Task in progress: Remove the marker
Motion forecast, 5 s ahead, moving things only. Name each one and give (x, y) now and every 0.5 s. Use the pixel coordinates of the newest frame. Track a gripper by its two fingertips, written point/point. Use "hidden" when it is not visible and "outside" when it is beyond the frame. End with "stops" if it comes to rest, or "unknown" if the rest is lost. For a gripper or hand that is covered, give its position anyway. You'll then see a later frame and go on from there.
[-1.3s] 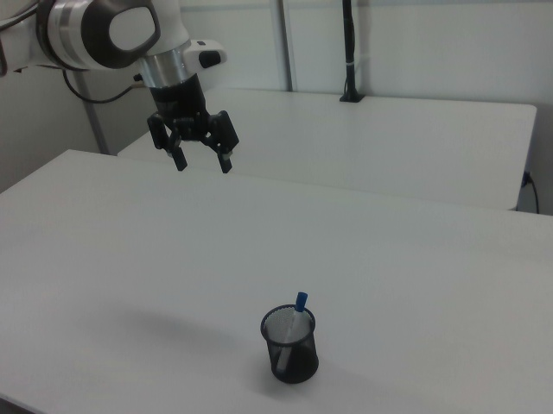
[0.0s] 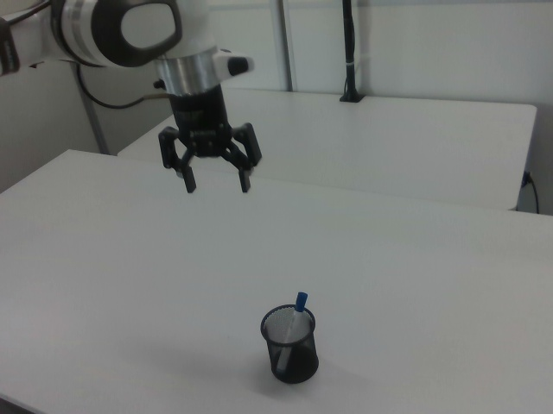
blue and white marker: (292, 332) (292, 332) (292, 332) (292, 332) (290, 326) (281, 289) (272, 252) (236, 247) (192, 252) (188, 265) (188, 278)
gripper: (245, 189)/(196, 190) (298, 254)/(247, 252) (315, 301)/(270, 293) (315, 301)/(280, 288) (310, 307)/(293, 300) (307, 302)/(299, 299) (295, 225)/(286, 223) (239, 196)/(230, 194) (207, 224)/(200, 221) (203, 246)/(196, 244) (207, 259)/(201, 257)

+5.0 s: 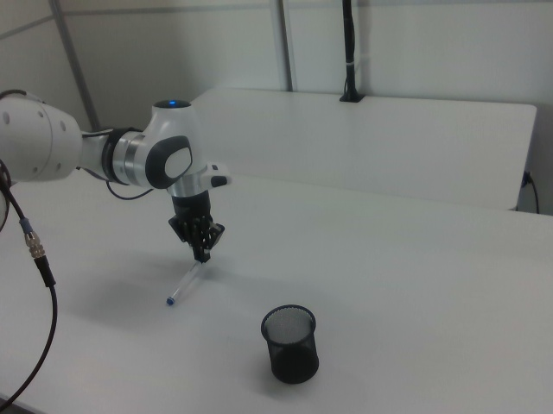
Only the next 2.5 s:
gripper: (206, 260)/(201, 258) (213, 257)/(196, 252) (220, 212)/(188, 202) (214, 174)/(182, 161) (220, 173)/(183, 162) (228, 163)/(191, 153)

